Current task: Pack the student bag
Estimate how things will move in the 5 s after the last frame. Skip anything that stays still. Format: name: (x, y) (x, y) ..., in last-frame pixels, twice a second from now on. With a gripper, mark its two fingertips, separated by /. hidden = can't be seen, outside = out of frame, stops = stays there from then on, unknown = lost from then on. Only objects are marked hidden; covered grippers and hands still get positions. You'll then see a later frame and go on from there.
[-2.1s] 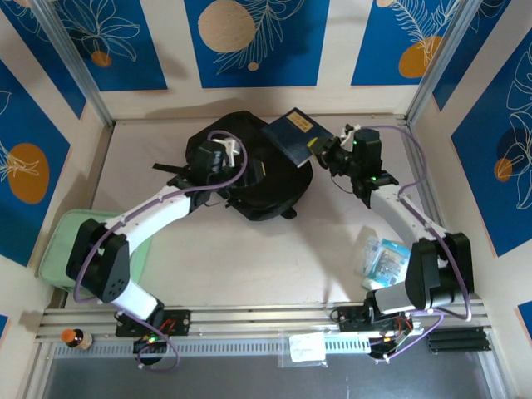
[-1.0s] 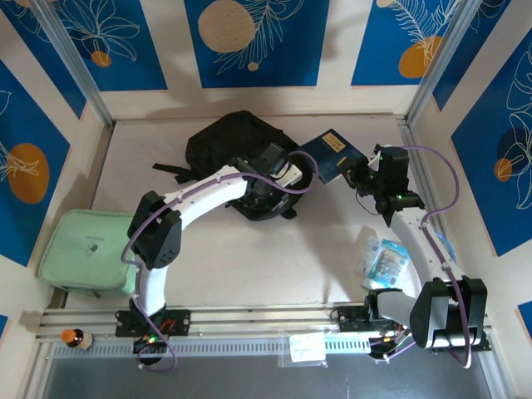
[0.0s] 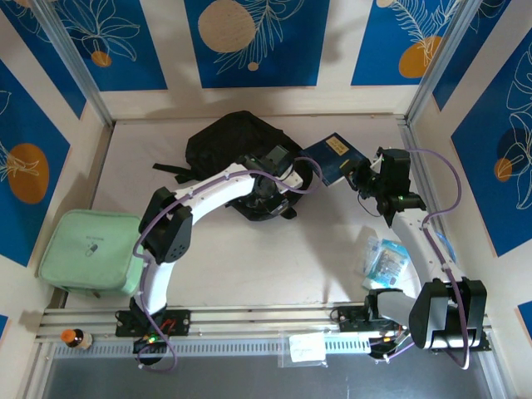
dark blue notebook: (332, 160) (341, 163) (342, 165) (315, 165) (289, 164) (265, 163) (260, 165) (260, 165) (260, 165) hidden hidden
robot's left gripper: (274, 201)/(279, 208) (275, 200)/(275, 200) (264, 164)/(264, 164) (268, 164)/(268, 164) (268, 165)/(268, 165) (269, 165)/(269, 165) (269, 166)/(269, 166) (269, 165)/(269, 165) (269, 165)/(270, 165) (234, 168)/(255, 172) (199, 187)/(209, 180)
robot's right gripper: (344, 167)/(345, 169) (353, 169)/(354, 170) (350, 176)/(351, 177) (309, 187)/(311, 188) (298, 178)/(299, 180) (274, 171)/(275, 172) (275, 174)/(282, 184) (276, 176)/(278, 178) (287, 173)/(293, 180) (324, 169)/(336, 181) (308, 177)/(321, 187)

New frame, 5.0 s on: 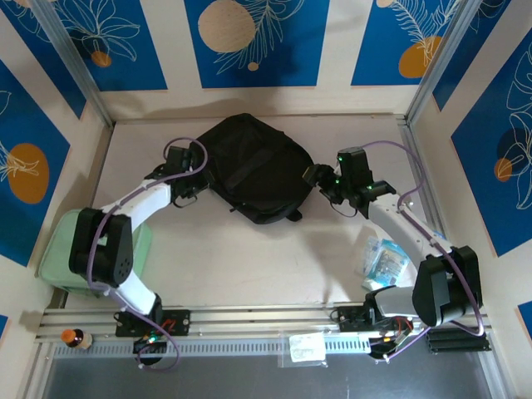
robot's left gripper: (199, 187)/(209, 180) (209, 181)/(214, 177) (211, 181)/(215, 178) (215, 176)/(215, 176) (215, 171)/(215, 171) (219, 167)/(219, 167) (219, 170)/(219, 170) (219, 170)/(219, 170) (217, 172)/(217, 172) stops
robot's right gripper: (308, 177)/(321, 187) (306, 179)/(319, 189) (302, 190)/(315, 200) (303, 200)/(309, 204) (309, 182)/(321, 189) (280, 183)/(296, 188) (248, 192)/(263, 196) (256, 194)/(264, 196) (266, 197)/(266, 197) (288, 200)/(288, 200) (291, 197)/(291, 197)

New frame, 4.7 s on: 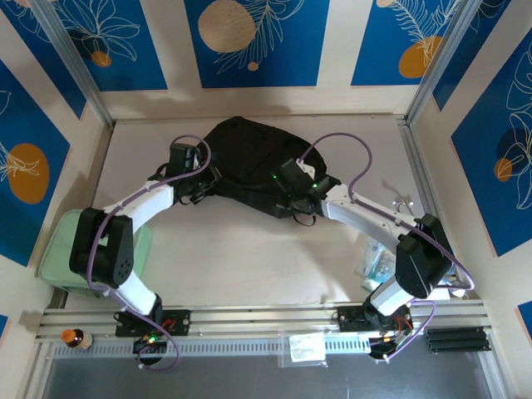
black backpack: (260, 166) (259, 166) (260, 164) (256, 163) (250, 164) (247, 164) (250, 163) stops
robot's left gripper: (216, 176)/(216, 176) (216, 175)/(216, 175) (212, 173)/(212, 173) (202, 177)/(212, 170) (217, 188)/(225, 176) (225, 179)/(225, 179) (229, 180)/(229, 180) (227, 177)/(227, 177) (231, 176)/(231, 176) (230, 177)/(230, 177) (226, 178)/(226, 178)
robot's right gripper: (292, 199)/(292, 199) (281, 195)/(281, 195) (289, 191)/(289, 191) (274, 191)/(274, 191) (248, 192)/(248, 192) (257, 198)/(257, 198) (267, 195)/(267, 195) (245, 187)/(245, 187) (240, 186)/(240, 186) (266, 196)/(266, 196) (279, 196)/(279, 196)

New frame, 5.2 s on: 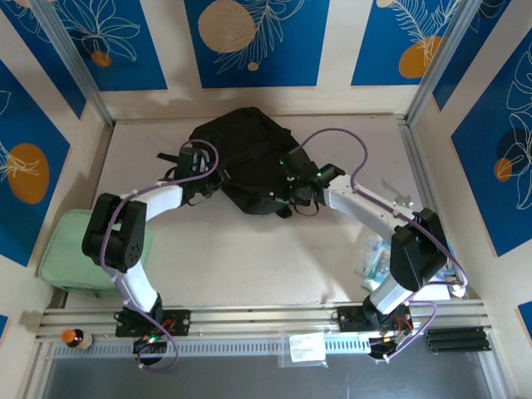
black backpack: (249, 160) (246, 159) (241, 161) (241, 161) (243, 161) (243, 161) (244, 162) (244, 163) (240, 164) stops
robot's left gripper: (226, 178)/(226, 178) (211, 179)/(220, 172) (201, 201)/(211, 188) (213, 195)/(218, 184) (219, 186)/(219, 186) (220, 188)/(220, 188) (223, 182)/(223, 182) (191, 192)/(202, 180) (199, 207)/(209, 192) (207, 202)/(208, 202) (207, 203)/(207, 202)
robot's right gripper: (283, 195)/(283, 195) (274, 198)/(274, 198) (225, 195)/(225, 195) (228, 199)/(228, 199) (244, 203)/(244, 203) (266, 204)/(267, 204) (261, 200)/(261, 200) (228, 199)/(228, 199) (218, 202)/(218, 202) (247, 208)/(247, 208) (276, 196)/(276, 196)

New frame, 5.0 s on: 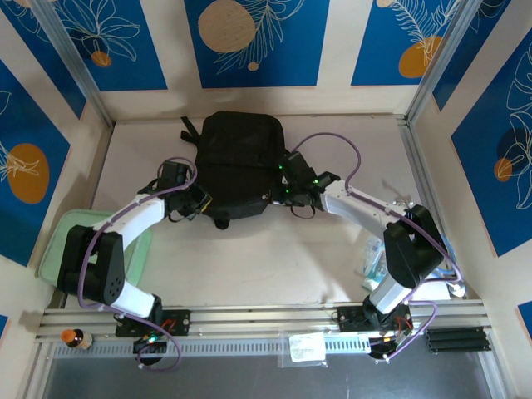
black backpack: (239, 165) (239, 165) (240, 165) (240, 165) (241, 167) (244, 170) (246, 177) (249, 190) stops
robot's left gripper: (207, 203)/(207, 202) (194, 196)/(207, 190) (238, 187)/(251, 193) (254, 195)/(264, 201) (259, 199)/(262, 201) (258, 209)/(258, 209) (263, 219)/(263, 219) (272, 232)/(278, 237) (248, 188)/(264, 194) (246, 176)/(260, 176) (264, 175)/(274, 178)
robot's right gripper: (276, 196)/(276, 196) (276, 193)/(276, 193) (277, 193)/(277, 193) (277, 192)/(277, 192) (279, 191)/(279, 191) (291, 182)/(291, 182) (293, 174)/(293, 174) (303, 186)/(303, 186) (295, 174)/(313, 180) (291, 179)/(304, 184) (292, 188)/(294, 189)

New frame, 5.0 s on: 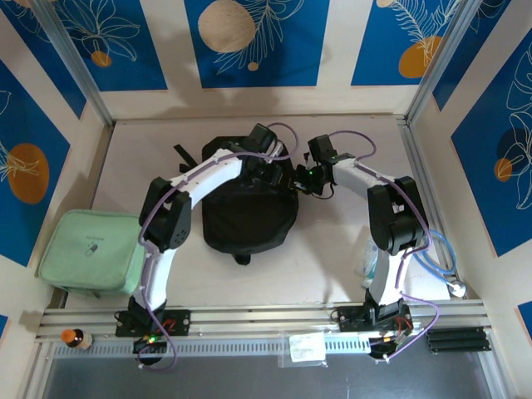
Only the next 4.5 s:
robot's left gripper: (264, 174)/(274, 178) (264, 176)/(272, 179) (268, 177)/(269, 177) (264, 173)/(264, 173) (236, 175)/(236, 175) (201, 188)/(201, 188) (187, 176)/(209, 176) (181, 185)/(210, 181) (189, 204)/(215, 198) (202, 202)/(225, 196)
robot's right gripper: (292, 188)/(294, 189) (291, 189)/(292, 190) (291, 188)/(292, 189) (292, 189)/(292, 190) (294, 190)/(295, 191) (286, 178)/(287, 179) (308, 174)/(328, 180) (332, 201)/(351, 211) (335, 196)/(354, 207) (316, 177)/(335, 184)

